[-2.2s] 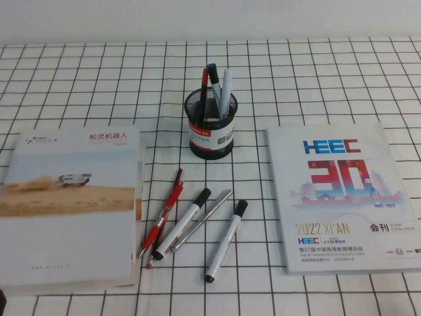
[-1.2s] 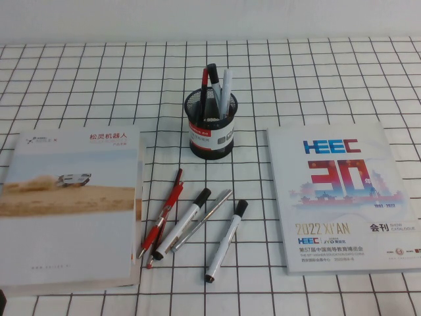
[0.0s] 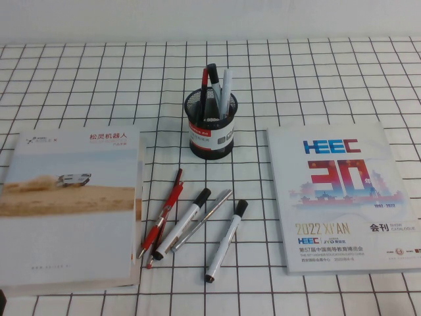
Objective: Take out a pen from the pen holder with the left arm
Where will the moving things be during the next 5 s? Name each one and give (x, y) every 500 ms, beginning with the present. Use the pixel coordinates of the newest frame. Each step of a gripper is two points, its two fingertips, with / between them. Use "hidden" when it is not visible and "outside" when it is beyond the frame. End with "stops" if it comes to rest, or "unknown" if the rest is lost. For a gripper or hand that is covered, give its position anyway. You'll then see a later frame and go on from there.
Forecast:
black robot gripper: outside outside outside outside outside (160, 98)/(169, 100) (171, 78)/(189, 81) (183, 75)/(204, 77) (185, 74)/(206, 77) (188, 73)/(209, 76) (191, 72)/(212, 75)

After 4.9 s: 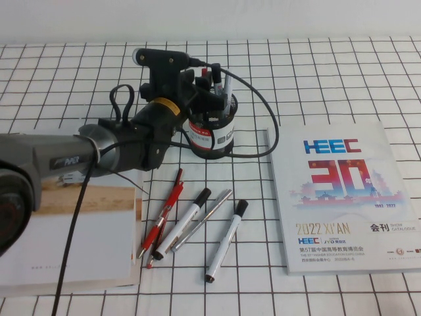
black pen with red cap: (203, 107) (203, 107) (201, 107) (203, 107) (201, 96) (180, 64) (175, 155) (194, 222) (205, 236) (210, 236) (209, 237)
white marker with black cap: (220, 103) (220, 103) (219, 103) (222, 103) (222, 103) (202, 114) hidden (198, 117) (198, 117) (198, 117) hidden
white marker with black cap: (226, 241) (226, 241) (226, 241) (226, 241) (226, 241) (226, 241) (226, 241) (226, 241) (228, 242) (231, 243) (237, 245)
black robot gripper: (191, 72)/(212, 75) (191, 71)/(211, 74) (197, 73)/(205, 75) (200, 73)/(208, 75) (199, 60)/(209, 62) (180, 19)/(192, 21) (185, 120)/(193, 123) (210, 193)/(218, 197) (222, 207)/(230, 212) (226, 209)/(236, 214) (239, 186)/(252, 190)

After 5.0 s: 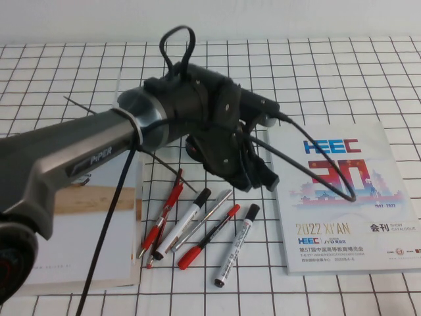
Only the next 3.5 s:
black robot gripper: (239, 186)/(252, 190) (203, 123)/(219, 128) (171, 151)/(184, 156) (146, 174)/(156, 178) outside outside outside outside

